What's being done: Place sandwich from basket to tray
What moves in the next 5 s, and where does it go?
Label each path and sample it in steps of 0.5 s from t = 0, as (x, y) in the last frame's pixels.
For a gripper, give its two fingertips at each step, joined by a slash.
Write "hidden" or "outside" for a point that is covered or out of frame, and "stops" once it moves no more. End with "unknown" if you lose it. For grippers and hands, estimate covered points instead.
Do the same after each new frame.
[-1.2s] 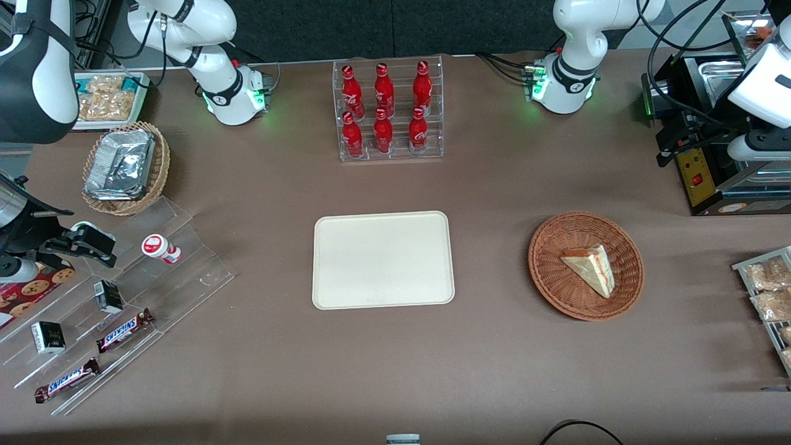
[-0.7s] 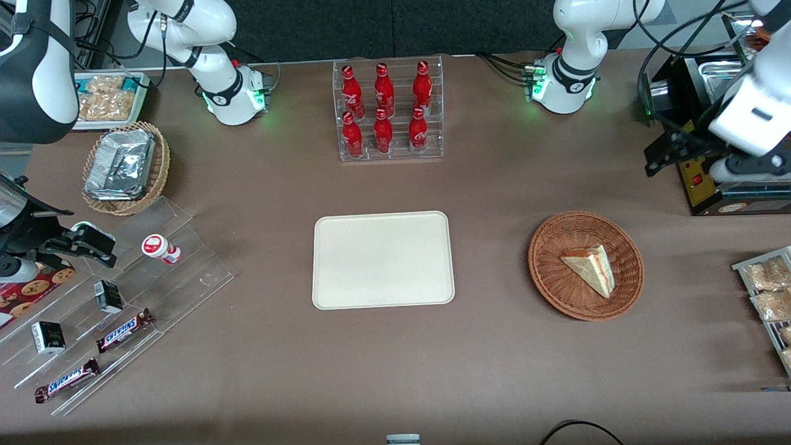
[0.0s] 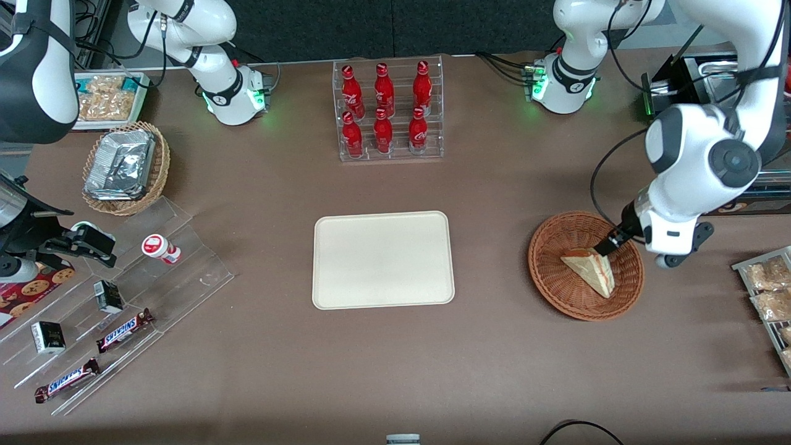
triangular sandwich: (592, 268) (592, 268) (592, 268) (593, 273) (551, 266) (444, 260) (390, 262) (383, 263) stops
gripper: (599, 250)/(625, 227) (589, 272)/(608, 249) (584, 274)/(597, 258) (589, 271)/(593, 266) (551, 259)/(556, 256) (437, 246)/(444, 244) (384, 251)/(390, 250) (381, 256)/(389, 256) (373, 256)/(405, 252) (469, 252)/(510, 247) (590, 215)/(632, 215)

